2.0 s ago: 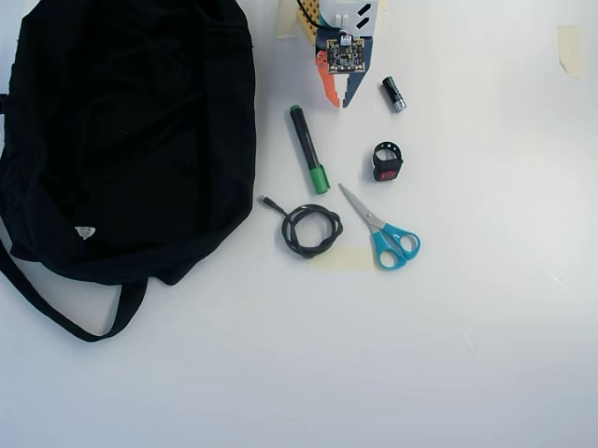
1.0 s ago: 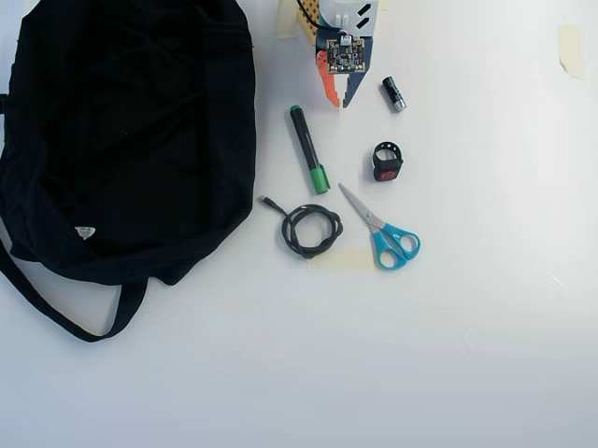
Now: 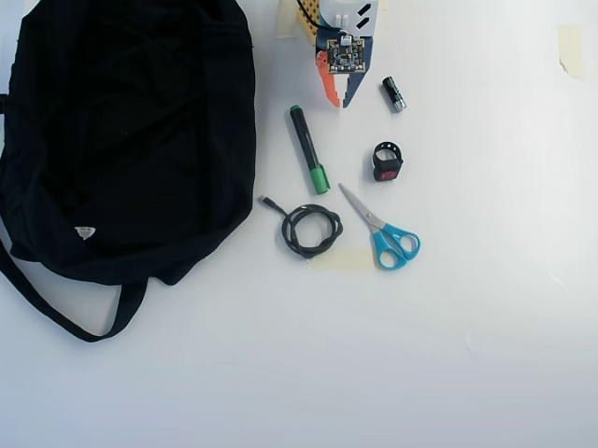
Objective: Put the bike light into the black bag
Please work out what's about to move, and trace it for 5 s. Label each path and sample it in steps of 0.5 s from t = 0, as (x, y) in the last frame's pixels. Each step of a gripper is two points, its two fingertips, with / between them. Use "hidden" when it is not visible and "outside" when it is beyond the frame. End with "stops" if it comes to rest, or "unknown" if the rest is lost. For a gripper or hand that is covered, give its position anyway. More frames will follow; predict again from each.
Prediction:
gripper: (339, 111)/(339, 111) (340, 118)/(340, 118) (350, 138)/(350, 138) (401, 174)/(401, 174) (381, 230)/(381, 230) (346, 233)/(347, 233) (328, 235)/(328, 235) (350, 208)/(350, 208) (348, 163)/(348, 162) (355, 162)/(355, 162) (361, 162)/(364, 154)

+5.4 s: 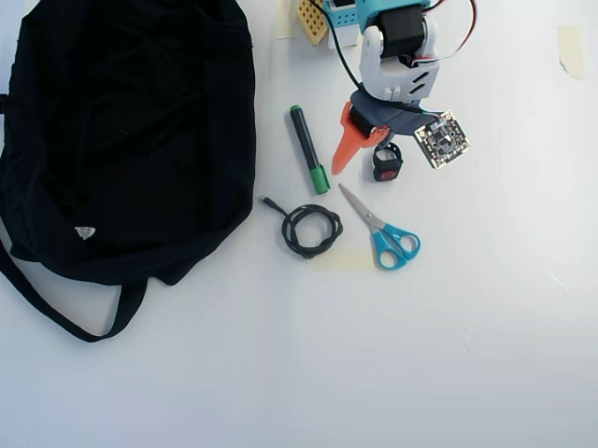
black and red bike light: (388, 161) (388, 161) (388, 161) (388, 161) (389, 161) (390, 161) (397, 161) (405, 151) (412, 134) (420, 118) (394, 105)
gripper: (380, 172)/(390, 144) (390, 173)/(399, 142) (388, 177)/(397, 147) (391, 182)/(399, 153) (391, 181)/(398, 153) (391, 181)/(395, 165) (392, 180)/(393, 179) (396, 183)/(396, 183) (405, 182)/(405, 182) (408, 147)/(408, 146) (377, 131)/(378, 131)

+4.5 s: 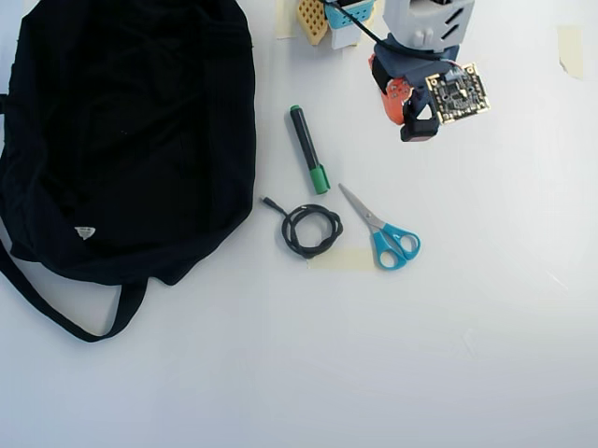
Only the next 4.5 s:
black and red bike light: (420, 118) (394, 105) (349, 109) (275, 101) (176, 54) (160, 71) (161, 78) stops
gripper: (408, 147)/(408, 146) (377, 131)/(378, 131) (328, 131)/(328, 131) (243, 112)/(243, 112) (156, 63)/(156, 63) (142, 74)/(163, 85) (297, 122)/(299, 122) (328, 117)/(328, 117) (330, 112)/(330, 112) (330, 112)/(330, 112)

